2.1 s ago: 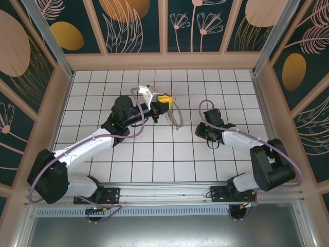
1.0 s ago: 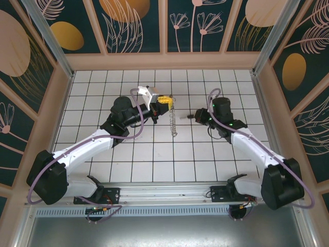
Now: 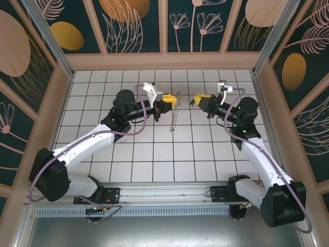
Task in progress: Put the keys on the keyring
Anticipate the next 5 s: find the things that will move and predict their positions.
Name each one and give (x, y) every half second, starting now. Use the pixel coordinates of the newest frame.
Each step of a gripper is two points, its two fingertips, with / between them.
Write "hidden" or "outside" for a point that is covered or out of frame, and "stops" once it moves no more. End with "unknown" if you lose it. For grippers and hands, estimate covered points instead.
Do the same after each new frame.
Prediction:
large metal keyring with small rings: (175, 112) (179, 113) stops
black-headed key: (193, 103) (187, 104) (186, 106) (186, 107) (186, 106) (186, 106) (186, 108) (185, 106) (185, 104) (185, 103) (195, 107)
robot's right gripper: (195, 96)/(196, 96) (190, 98)/(190, 98) (187, 98)/(187, 98) (186, 98)/(186, 98) (187, 97)/(187, 97) (188, 100)/(188, 99) (189, 101)/(189, 101) (188, 99)/(188, 99) (187, 97)/(187, 97) (186, 96)/(186, 96) (200, 97)/(200, 96)

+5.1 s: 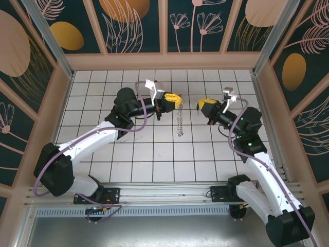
black-headed key: (198, 108) (198, 129) (196, 133) (194, 136) stops
robot's left gripper: (181, 99)/(181, 99) (180, 100)/(180, 100) (179, 100)/(179, 100) (179, 99)/(179, 100) (179, 97)/(179, 97) (179, 97)/(179, 97) (179, 97)/(179, 97) (179, 97)/(179, 97) (179, 95)/(179, 95) (175, 89)/(177, 95) (177, 94)/(178, 101)
robot's right gripper: (200, 100)/(200, 100) (202, 129)/(202, 129) (201, 127)/(201, 127) (199, 105)/(203, 107) (198, 99)/(201, 96) (189, 101)/(190, 96) (185, 101)/(186, 97) (182, 100)/(183, 97) (182, 98)/(182, 97) stops

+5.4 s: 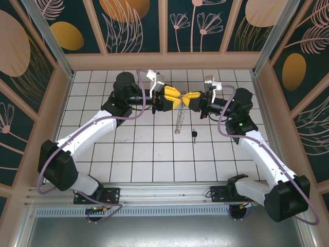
black-headed key: (194, 136) (194, 136) (194, 136) (194, 136) (194, 136) (194, 136) (194, 136) (194, 136) (194, 136) (197, 126) (199, 117)
robot's left gripper: (179, 95)/(180, 101) (181, 96)/(181, 100) (182, 97)/(181, 100) (182, 97)/(182, 97) (184, 100)/(184, 100) (181, 101)/(181, 101) (178, 101)/(178, 101) stops
robot's right gripper: (183, 97)/(183, 97) (183, 97)/(183, 97) (184, 96)/(184, 96) (184, 96)/(184, 96) (199, 86)/(203, 81) (205, 97)/(211, 99) (196, 128)/(202, 130) (193, 127)/(198, 128) (192, 128)/(197, 128) (194, 129)/(196, 129) (193, 126)/(193, 126)

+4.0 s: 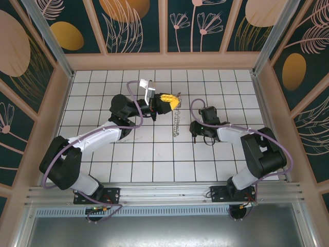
black-headed key: (194, 136) (197, 126) (199, 117) (202, 107) (193, 101) (186, 103) (185, 104) (185, 103) (185, 103) (185, 104) (184, 105)
robot's right gripper: (192, 128)/(197, 128) (194, 129)/(196, 129) (193, 126)/(193, 126) (202, 98)/(202, 98) (200, 95)/(200, 95) (191, 97)/(191, 97) (187, 96)/(187, 96) (187, 94)/(187, 94) (188, 94)/(188, 94) (187, 98)/(187, 98) (186, 102)/(186, 102)

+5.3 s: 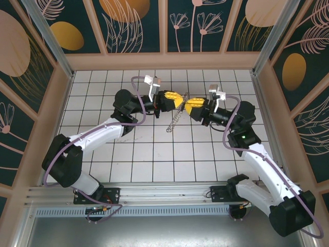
robot's left gripper: (182, 98)/(182, 98) (181, 95)/(181, 95) (181, 94)/(181, 94) (181, 94)/(181, 94) (181, 92)/(181, 92) (182, 91)/(182, 91) (182, 92)/(182, 92) (182, 92)/(182, 92) (182, 91)/(182, 91) (182, 91)/(182, 91) (178, 85)/(179, 90)
robot's right gripper: (186, 105)/(187, 102) (196, 99)/(198, 95) (188, 96)/(190, 90) (184, 95)/(185, 91) (184, 92)/(184, 92) (184, 94)/(186, 89) (194, 90)/(196, 85) (187, 92)/(188, 88) (185, 92)/(185, 91) stops

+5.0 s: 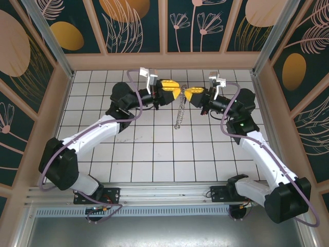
black-headed key: (185, 101) (187, 100) (186, 102) (185, 102) (185, 102) (186, 102) (186, 101) (186, 100) (186, 101) (183, 103) (178, 103)
robot's left gripper: (178, 85)/(179, 89) (176, 79)/(177, 87) (178, 88)/(178, 95) (181, 90)/(180, 96) (183, 91)/(182, 97) (183, 93)/(183, 93) (183, 93)/(183, 93) (182, 92)/(182, 92) (182, 92)/(182, 92) stops
robot's right gripper: (186, 92)/(186, 92) (187, 92)/(187, 92) (185, 94)/(185, 94) (185, 94)/(185, 94) (185, 94)/(185, 94) (186, 94)/(186, 93) (192, 96)/(194, 91) (187, 97)/(188, 92) (186, 95)/(186, 95) (186, 97)/(186, 97) (180, 99)/(180, 99)

